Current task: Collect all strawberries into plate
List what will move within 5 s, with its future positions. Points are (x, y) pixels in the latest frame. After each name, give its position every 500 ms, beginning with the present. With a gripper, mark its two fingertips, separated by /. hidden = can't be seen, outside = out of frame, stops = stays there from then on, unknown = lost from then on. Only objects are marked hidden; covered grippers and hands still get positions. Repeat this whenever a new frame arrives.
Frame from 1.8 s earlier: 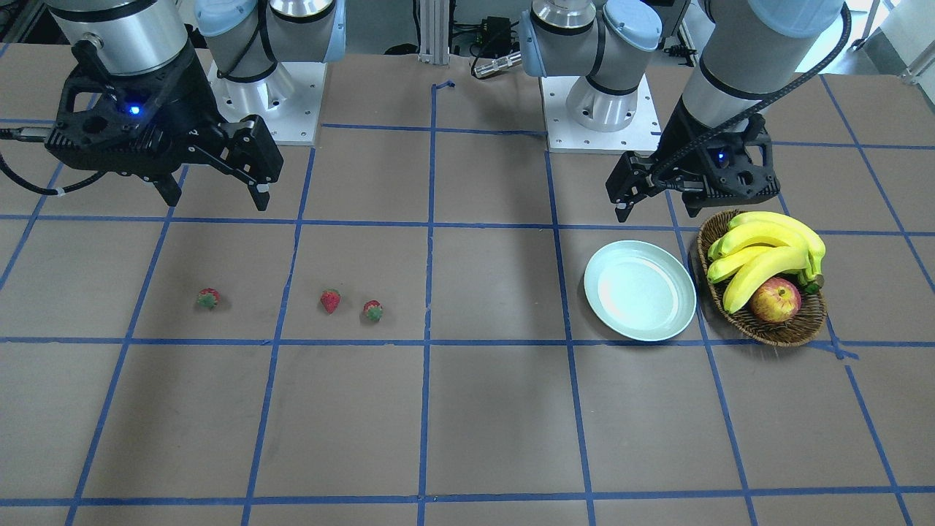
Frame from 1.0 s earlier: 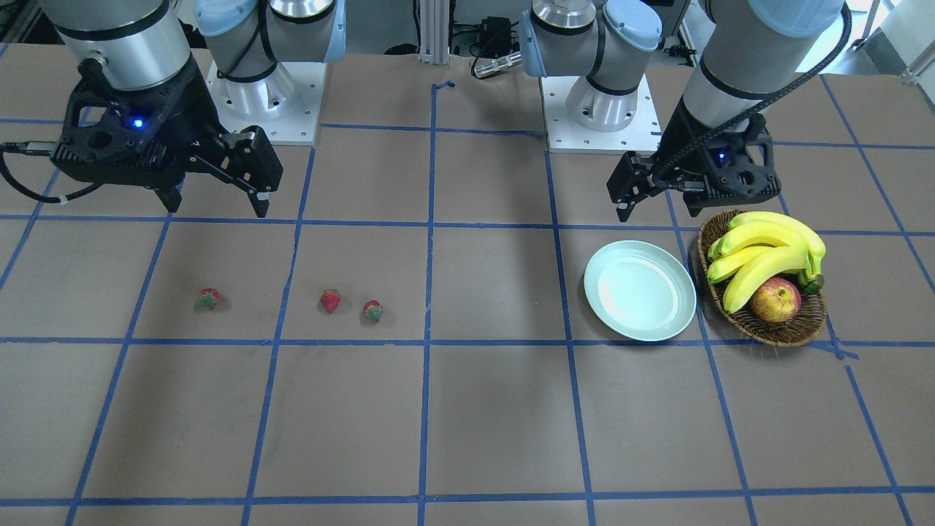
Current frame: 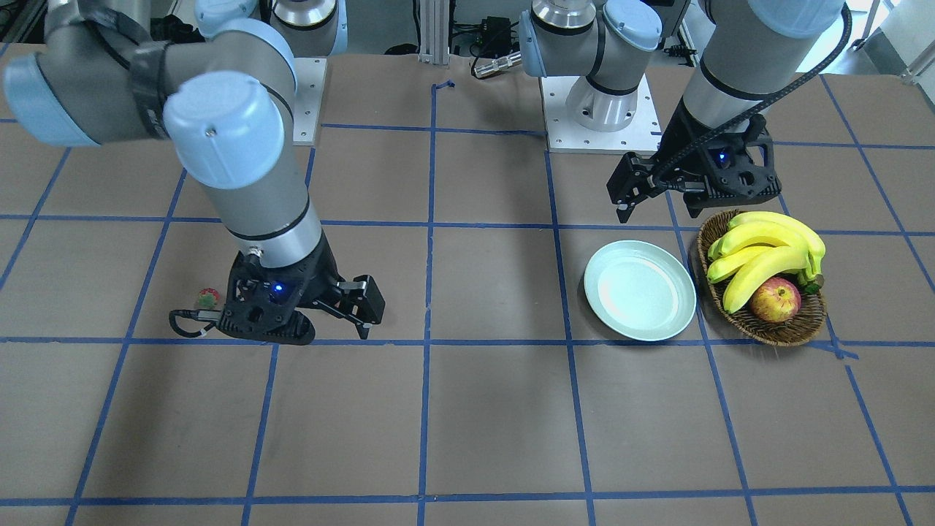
red strawberry with green top: hidden hidden hidden hidden hidden (373, 311) hidden hidden hidden hidden (485, 295)
robot's right gripper: (361, 330)/(295, 323) (381, 336)/(326, 327) (391, 331)/(344, 323) (395, 313)/(351, 309) (384, 310)/(364, 309) (409, 311)/(390, 310) (486, 293)/(468, 292) (499, 289)/(473, 286) (481, 296)/(435, 293) (383, 305)/(338, 302) (350, 296)/(310, 293)

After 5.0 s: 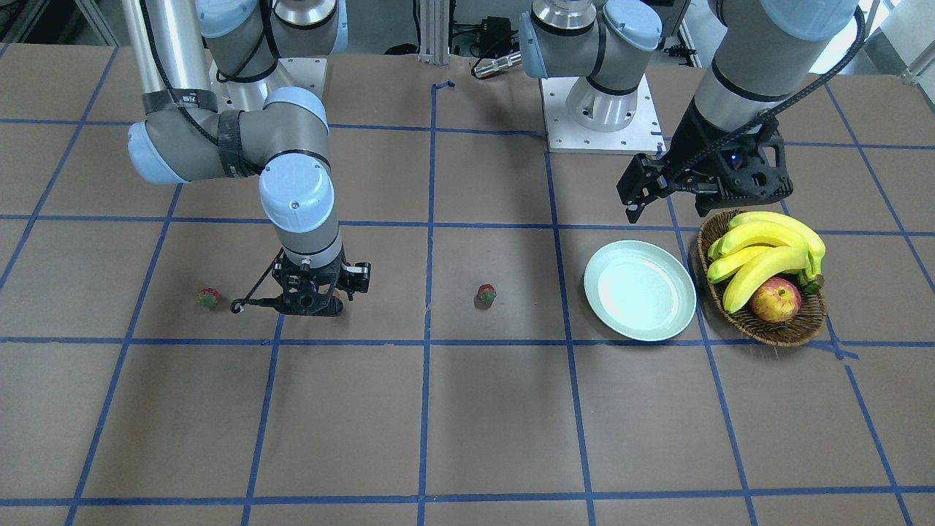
red strawberry: hidden hidden (330, 301) (346, 301) (380, 299) (421, 296) (462, 293) stops
robot's right gripper: (350, 296)/(310, 293) (349, 298)/(316, 297) (342, 300)/(322, 299) (368, 302)/(350, 302) (441, 293)/(424, 292) (470, 286)/(453, 286) (481, 283)/(440, 284) (424, 298)/(372, 297) (297, 304)/(242, 304) (238, 303)/(182, 305) (237, 299)/(188, 303)

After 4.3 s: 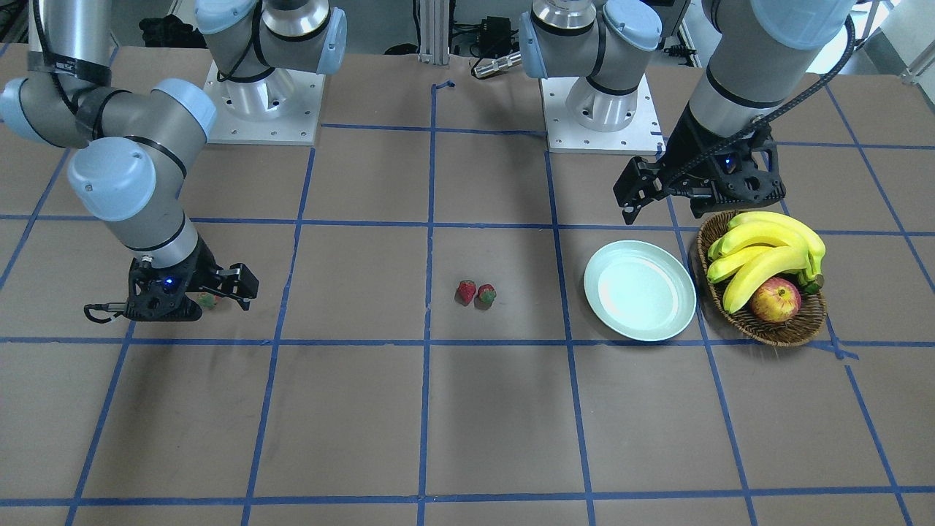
red strawberry with green top: (209, 298) (209, 298) (209, 298) (212, 300) (226, 304) (308, 313) (390, 323) (467, 331) (466, 321) stops
robot's right gripper: (248, 305)/(192, 306) (235, 301)/(184, 304) (240, 296)/(194, 300) (227, 297)/(197, 299) (241, 303)/(223, 303) (354, 321)/(336, 318) (461, 343)/(444, 340) (483, 327)/(466, 324) (479, 312)/(461, 309) (493, 310)/(445, 303) (419, 303)/(361, 295)

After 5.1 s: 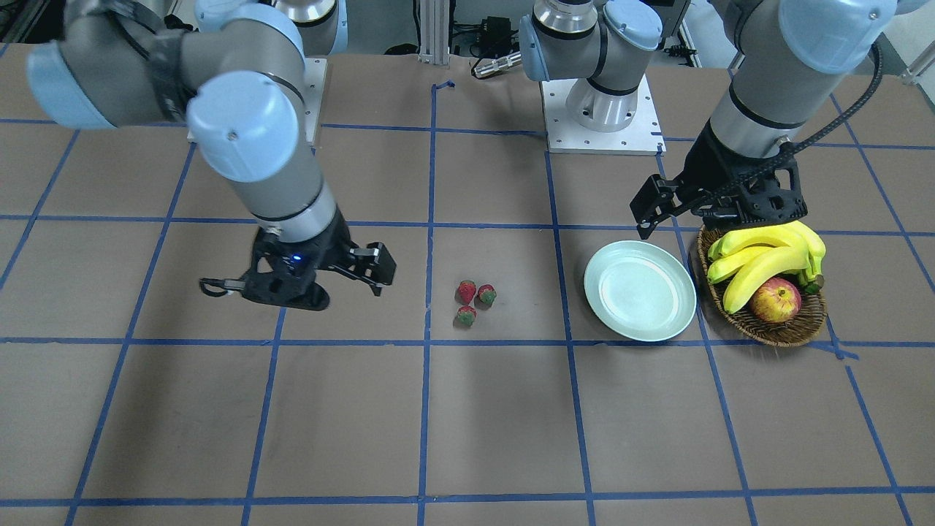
robot's left gripper: (703, 225)/(643, 234) (665, 260)/(605, 263) (602, 297)/(544, 293) (539, 325)/(484, 314) (508, 330)/(457, 318) (497, 322)/(452, 311) (480, 323)/(463, 318) (482, 336)/(464, 332) (590, 343)/(571, 338) (682, 323)/(664, 320) (686, 308)/(669, 305)
robot's right gripper: (380, 290)/(319, 283) (274, 243)/(197, 243) (252, 214)/(169, 213) (250, 195)/(165, 190) (263, 197)/(183, 194) (266, 198)/(186, 195) (269, 197)/(189, 195) (276, 197)/(197, 196) stops

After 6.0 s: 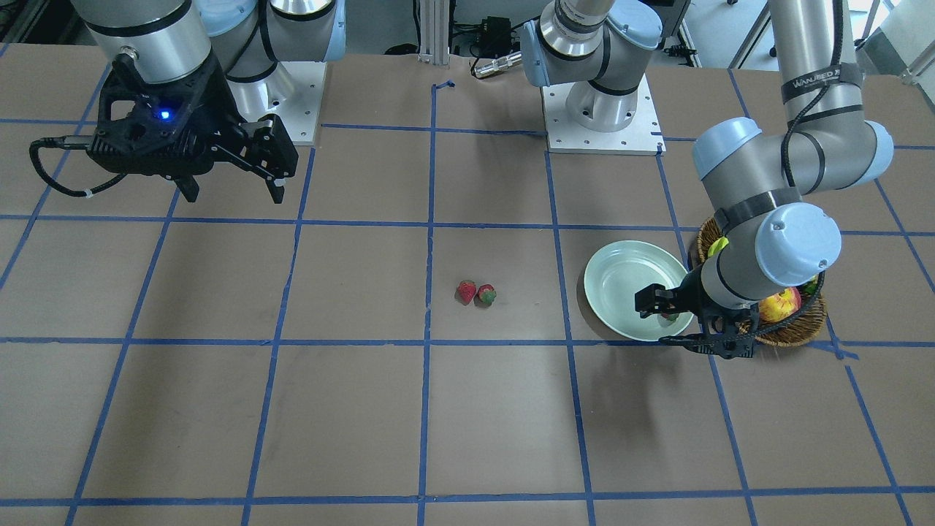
red strawberry with green top: (485, 295) hidden hidden hidden hidden hidden hidden hidden hidden (660, 308) (652, 306)
robot's left gripper: (696, 315)/(644, 311) (618, 317)/(565, 315) (545, 310)/(495, 307) (533, 299)/(485, 296) (525, 294)/(478, 289) (513, 293)/(482, 289) (505, 294)/(489, 292) (514, 298)/(498, 296) (616, 314)/(599, 312) (670, 304)/(652, 302) (669, 297)/(650, 296)

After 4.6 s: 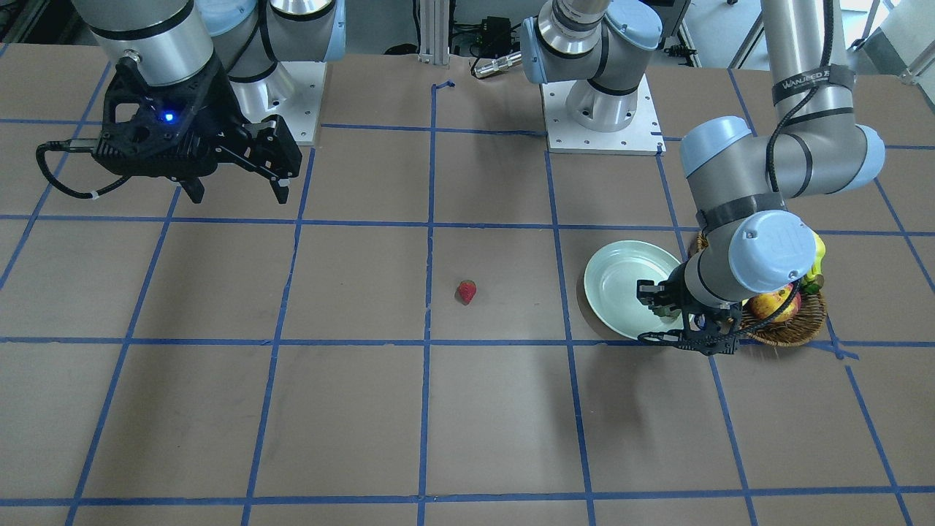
red strawberry with green top: (660, 308) (650, 305) (637, 308) (623, 314) stops
red strawberry: (466, 292) (466, 292) (466, 292) (466, 292) (466, 292) (466, 292) (466, 292) (466, 292) (465, 296) (535, 300) (610, 305)
robot's left gripper: (670, 302)/(653, 300) (671, 297)/(648, 295) (690, 299)/(638, 296) (663, 309)/(611, 308) (586, 310)/(533, 312) (516, 296)/(464, 299) (496, 292)/(449, 295) (490, 290)/(450, 293) (470, 292)/(454, 293) (515, 314)/(497, 315) (627, 319)/(608, 318)

